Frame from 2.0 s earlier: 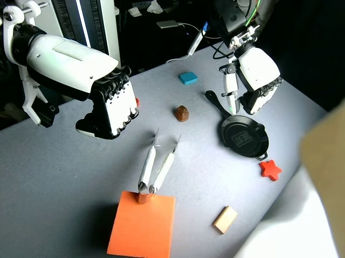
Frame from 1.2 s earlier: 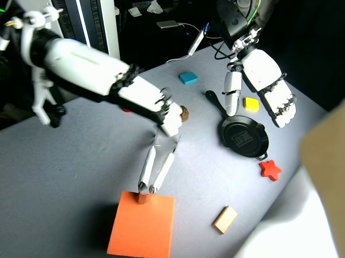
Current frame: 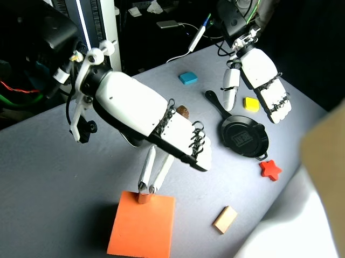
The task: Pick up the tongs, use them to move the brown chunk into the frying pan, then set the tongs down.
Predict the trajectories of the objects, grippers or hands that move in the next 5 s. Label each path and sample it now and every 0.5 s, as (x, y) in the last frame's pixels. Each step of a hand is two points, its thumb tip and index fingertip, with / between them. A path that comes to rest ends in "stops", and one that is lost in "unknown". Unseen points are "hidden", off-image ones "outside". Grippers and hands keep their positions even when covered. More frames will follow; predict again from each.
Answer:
left robot hand: (136, 145)/(205, 154) (152, 131)/(229, 124) (165, 106)/(247, 87) (159, 114)/(234, 105) (148, 130)/(214, 137) (136, 145)/(194, 164) (132, 150)/(185, 173) (133, 156)/(183, 180) (134, 161)/(184, 185) (135, 164)/(183, 188) (135, 167)/(179, 188)
right robot hand: (227, 110)/(275, 122) (227, 109)/(274, 121) (227, 109)/(273, 121) (225, 108)/(271, 121) (223, 108)/(269, 121) (221, 108)/(267, 121) stops

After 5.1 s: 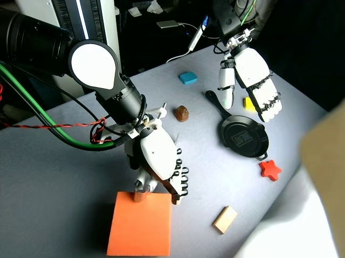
white-handled metal tongs: (154, 165) (148, 162) (152, 149) (155, 137) (154, 128) (149, 120) (149, 116) (152, 113) (155, 111) stops
large orange block: (141, 224) (133, 225) (129, 224) (126, 224) stops
left robot hand: (135, 168)/(178, 189) (136, 168)/(165, 185) (141, 155)/(165, 176) (145, 143)/(166, 166) (145, 132)/(165, 155) (140, 124)/(158, 149) (139, 120)/(158, 144) (142, 117)/(161, 141) (145, 116)/(163, 138) stops
right robot hand: (227, 108)/(265, 121) (227, 108)/(265, 121) (228, 108)/(265, 121) (228, 108)/(265, 121) (231, 108)/(270, 121) (244, 109)/(283, 119) (250, 110)/(288, 119) (250, 109)/(288, 118) stops

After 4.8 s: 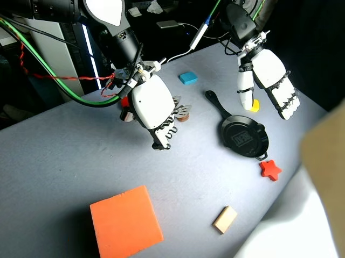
white-handled metal tongs: (155, 110) (155, 113) (156, 116) (157, 116) (158, 117) (158, 118) (158, 119) (160, 119) (171, 121) (191, 129) (206, 136)
left robot hand: (146, 114)/(163, 135) (146, 117)/(163, 138) (147, 119)/(163, 141) (148, 120)/(162, 140) (149, 120)/(161, 139) (149, 120)/(158, 138) (150, 120)/(156, 136) (152, 119)/(156, 134) (164, 121)/(169, 137) (184, 129)/(190, 146) (198, 137)/(206, 156)

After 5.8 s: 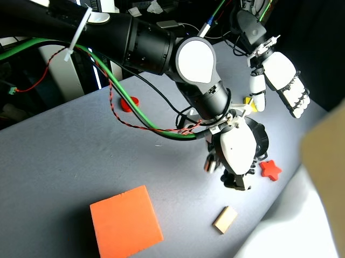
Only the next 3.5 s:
white-handled metal tongs: (229, 148) (224, 145) (202, 139) (182, 135) (176, 130) (172, 136) stops
left robot hand: (220, 150)/(232, 171) (216, 146)/(229, 170) (195, 140)/(210, 163) (175, 135)/(196, 157) (166, 132)/(197, 153) (150, 134)/(184, 153) (124, 124)/(146, 141) (96, 112)/(103, 126)
right robot hand: (260, 110)/(297, 117) (260, 110)/(297, 117) (253, 112)/(290, 121) (237, 114)/(274, 126) (219, 114)/(256, 130) (215, 113)/(253, 131) (210, 112)/(236, 120) (204, 109)/(215, 106)

